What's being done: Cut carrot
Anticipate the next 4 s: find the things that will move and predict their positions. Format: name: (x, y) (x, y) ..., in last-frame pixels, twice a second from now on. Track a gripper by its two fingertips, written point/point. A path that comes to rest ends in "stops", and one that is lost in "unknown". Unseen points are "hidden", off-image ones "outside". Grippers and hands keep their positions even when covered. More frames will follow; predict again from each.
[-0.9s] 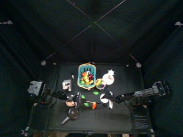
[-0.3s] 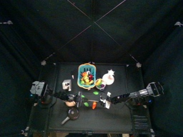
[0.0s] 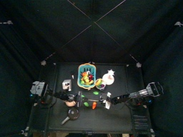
robot's left gripper: (90, 99)/(89, 101) (90, 99)/(90, 101) (90, 103)/(89, 105) (89, 105)/(89, 108) stops

